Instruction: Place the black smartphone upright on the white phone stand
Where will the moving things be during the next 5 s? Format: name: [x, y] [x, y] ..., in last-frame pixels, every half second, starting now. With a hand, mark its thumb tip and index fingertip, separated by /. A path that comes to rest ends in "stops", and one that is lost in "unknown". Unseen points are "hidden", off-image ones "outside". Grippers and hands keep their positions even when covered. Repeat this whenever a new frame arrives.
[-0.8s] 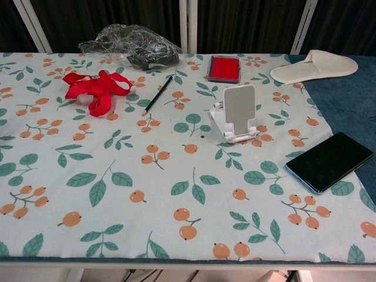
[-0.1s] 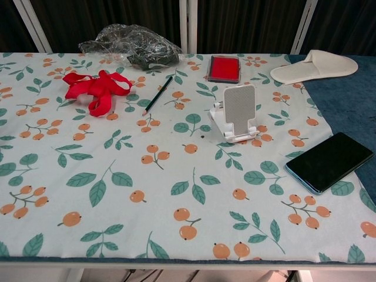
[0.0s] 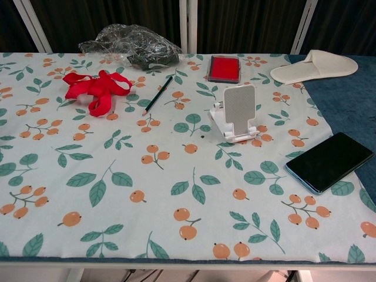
black smartphone: [330, 162] [330, 162] [330, 162] [330, 162] [329, 161] [328, 161] [328, 161] [332, 162] [331, 151] [325, 81] [296, 51]
five-fingered robot hand: outside [375, 126]/[343, 79] [365, 161]/[311, 110] [358, 174]/[301, 125] [355, 171]/[307, 133] [353, 168]/[310, 138] [352, 169]/[314, 143] [357, 170]/[318, 144] [355, 160]/[318, 132] [352, 89]/[310, 61] [324, 43]/[276, 31]

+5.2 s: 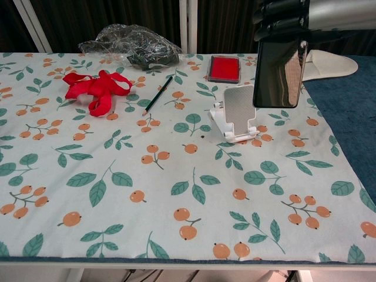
black smartphone: [280, 59] [256, 58] [250, 73] [250, 84] [247, 87] [243, 89] [245, 90] stops
five-fingered robot hand: [307, 42]/[257, 40] [278, 47]/[231, 49] [273, 63]/[226, 69] [272, 75]/[226, 80] [269, 78]/[224, 84] [264, 80]/[220, 86] [267, 82]/[221, 88] [266, 83]/[221, 90] [271, 84]/[219, 91] [289, 77]/[221, 76] [328, 46]/[263, 4]

